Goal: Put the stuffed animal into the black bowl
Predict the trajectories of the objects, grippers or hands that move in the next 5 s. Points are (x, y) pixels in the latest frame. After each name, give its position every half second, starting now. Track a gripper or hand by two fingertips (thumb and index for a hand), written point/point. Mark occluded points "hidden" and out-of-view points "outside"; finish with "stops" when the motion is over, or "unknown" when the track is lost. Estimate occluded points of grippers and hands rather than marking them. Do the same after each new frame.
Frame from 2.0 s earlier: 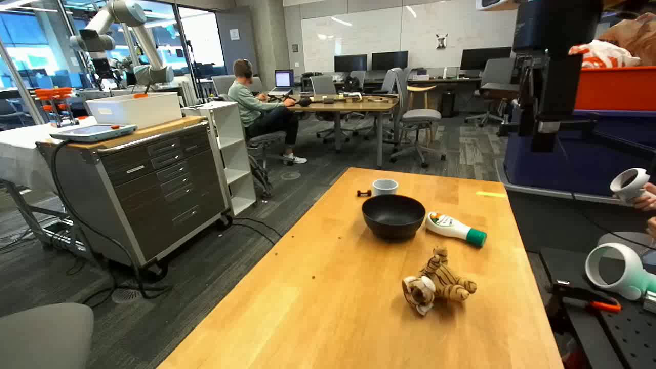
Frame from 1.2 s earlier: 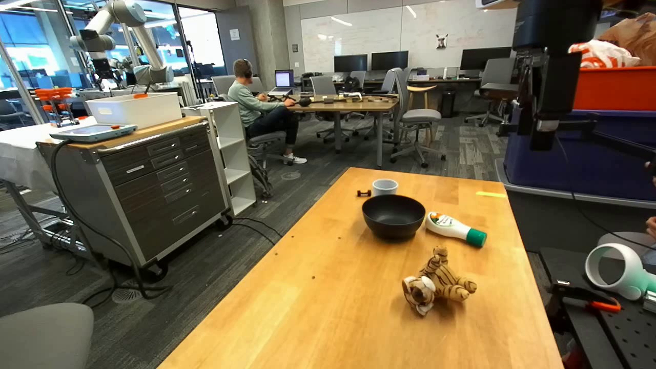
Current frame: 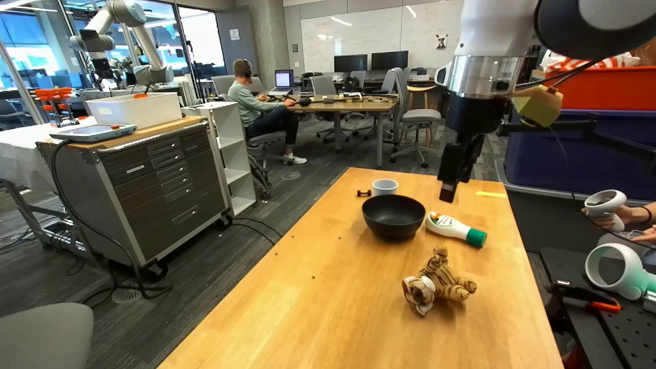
striped tiger plush toy: (438, 284) (438, 284) (438, 284) (438, 284) (438, 284) (432, 282) (430, 280) (428, 274) (426, 275) (404, 253) (373, 203)
human hand: (605, 209)/(585, 211) (605, 219)/(584, 223) (603, 226)/(581, 232) (605, 231)/(582, 236) (602, 235)/(578, 240) (597, 233)/(572, 237) (599, 234)/(573, 239) (602, 234)/(576, 240) (600, 212)/(579, 215) (595, 181)/(576, 184) (587, 171)/(570, 180)
gripper: (461, 182)/(447, 200) (462, 202)/(446, 225) (463, 214)/(447, 236) (468, 224)/(452, 247) (463, 233)/(447, 256) (450, 236)/(433, 259) (440, 241)/(428, 254) (434, 249)/(433, 251) (432, 249)/(431, 251) (409, 225)/(407, 227) (383, 177)/(381, 177)

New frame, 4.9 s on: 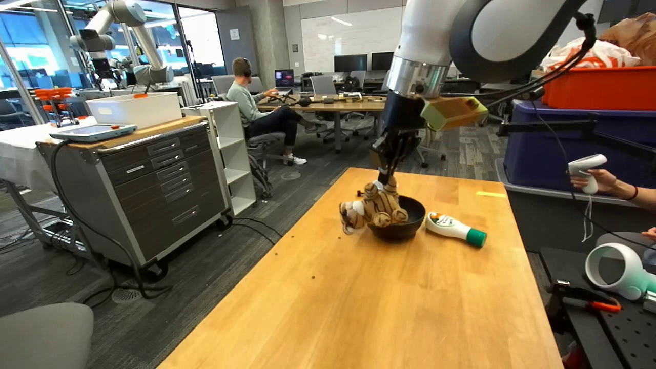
striped tiger plush toy: (375, 208) (363, 172) (371, 166) (380, 163) (388, 174) (392, 188) (394, 200) (398, 213) stops
human hand: (587, 171)/(571, 180) (584, 167)/(567, 176) (579, 180)/(564, 188) (574, 193)/(560, 201) (569, 204)/(557, 212) (566, 213)/(555, 222) (567, 217)/(555, 225) (566, 215)/(554, 222) (570, 206)/(551, 209) (583, 198)/(564, 202) (601, 192)/(582, 196)
gripper: (385, 182)/(383, 183) (375, 147)/(373, 147) (385, 130)/(383, 130) (393, 138)/(391, 138) (399, 155)/(398, 155) (402, 168)/(400, 168) (404, 180)/(403, 181) (407, 181)/(398, 184) (411, 174)/(387, 183) (403, 168)/(377, 178) (406, 169)/(380, 181)

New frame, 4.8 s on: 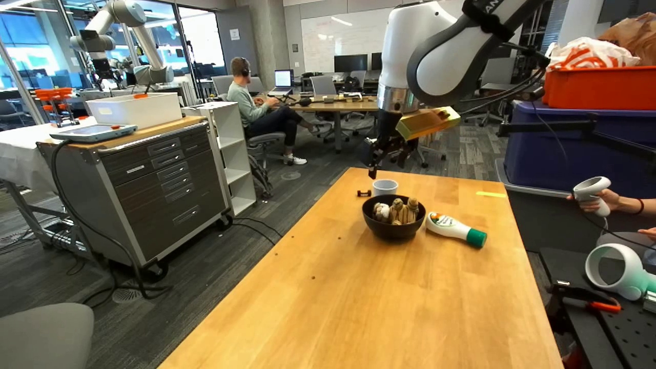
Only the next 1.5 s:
human hand: (591, 194)/(572, 198) (616, 191)/(596, 194) (636, 188)/(616, 192) (639, 188)/(620, 196)
gripper: (400, 167)/(374, 177) (416, 173)/(394, 188) (436, 178)/(423, 196) (455, 177)/(449, 196)

